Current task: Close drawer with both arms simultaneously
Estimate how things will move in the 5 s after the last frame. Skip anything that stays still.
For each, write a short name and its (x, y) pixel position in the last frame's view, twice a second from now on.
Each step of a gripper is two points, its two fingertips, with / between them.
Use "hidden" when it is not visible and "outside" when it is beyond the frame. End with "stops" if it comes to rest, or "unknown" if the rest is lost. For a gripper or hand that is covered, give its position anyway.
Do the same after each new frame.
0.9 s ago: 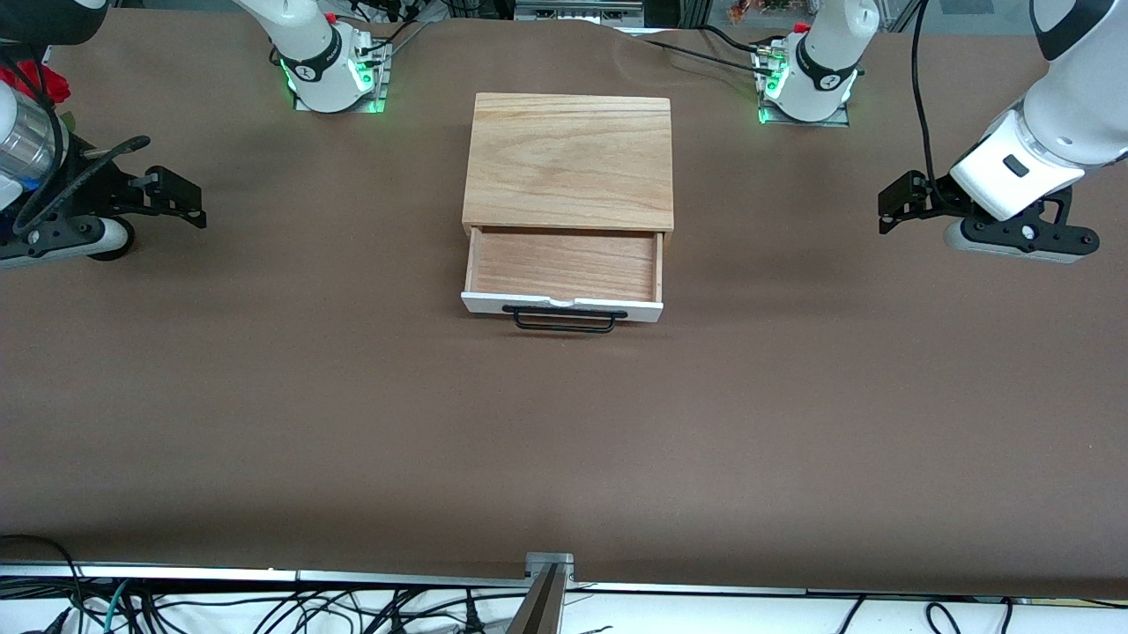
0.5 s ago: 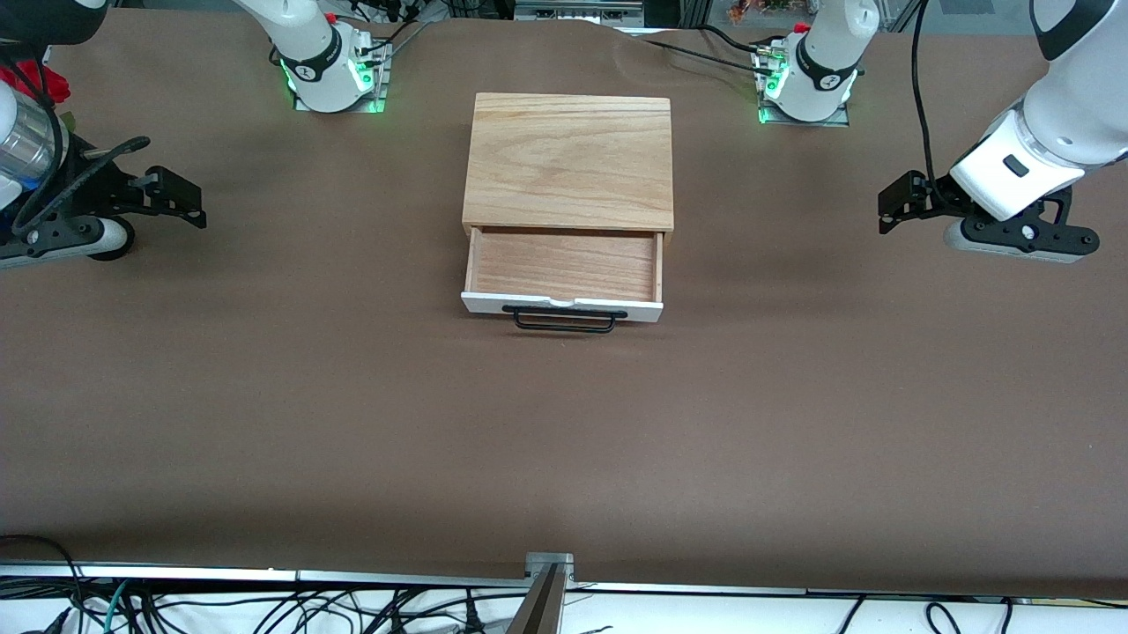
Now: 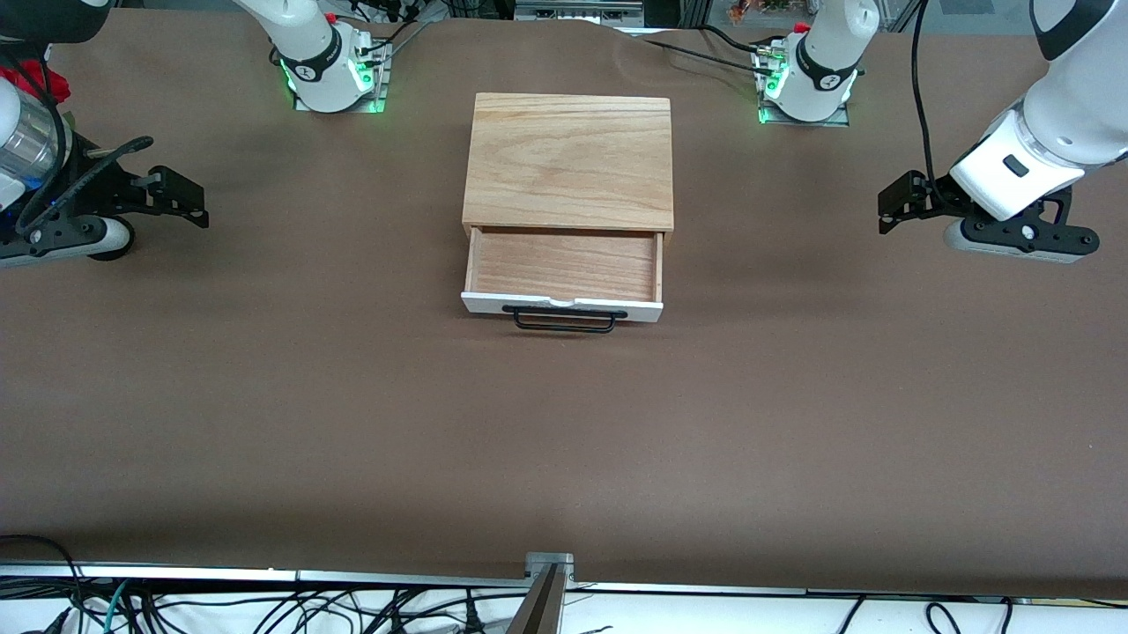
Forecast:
robot's left gripper: (881, 228)/(951, 237) (881, 228)/(950, 237) (881, 228)/(950, 237) (880, 227)/(950, 237) (880, 227)/(949, 237) (879, 227)/(949, 237) (879, 227)/(948, 237) (774, 248)/(831, 264) (636, 296)/(684, 314) (595, 304)/(639, 318) (583, 317)/(627, 332)
robot's right gripper: (133, 234)/(203, 222) (136, 233)/(206, 221) (140, 231)/(210, 219) (140, 230)/(210, 218) (140, 230)/(210, 218) (152, 230)/(219, 217) (290, 290)/(346, 272) (396, 350)/(447, 336) (442, 363)/(489, 355) (460, 338)/(505, 331) (463, 312)/(508, 308)

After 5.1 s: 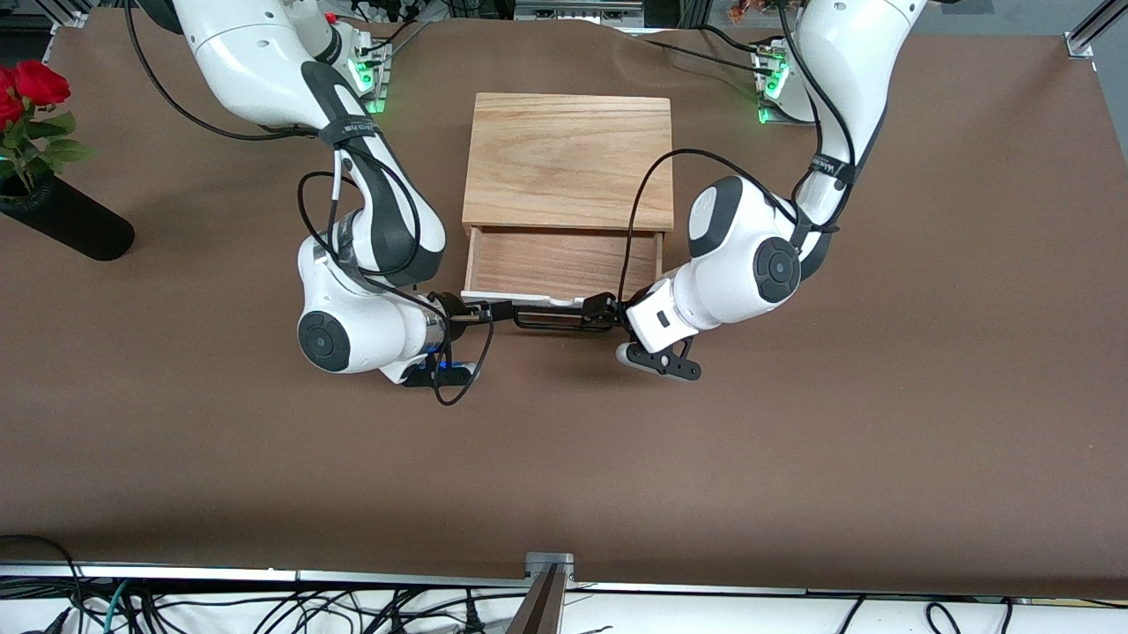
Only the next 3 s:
wooden drawer with white front and black handle: (564, 268) (564, 259) (565, 239) (567, 217) (567, 208) stops
robot's left gripper: (582, 320)/(626, 335) (570, 305)/(614, 321) (581, 264)/(623, 280) (591, 236)/(632, 253) (593, 236)/(634, 253) (657, 281)/(699, 292) (736, 302)/(788, 319)
robot's right gripper: (463, 311)/(508, 307) (467, 301)/(511, 299) (478, 282)/(522, 281) (483, 265)/(526, 264) (487, 251)/(530, 251) (480, 249)/(523, 248) (390, 296)/(437, 296)

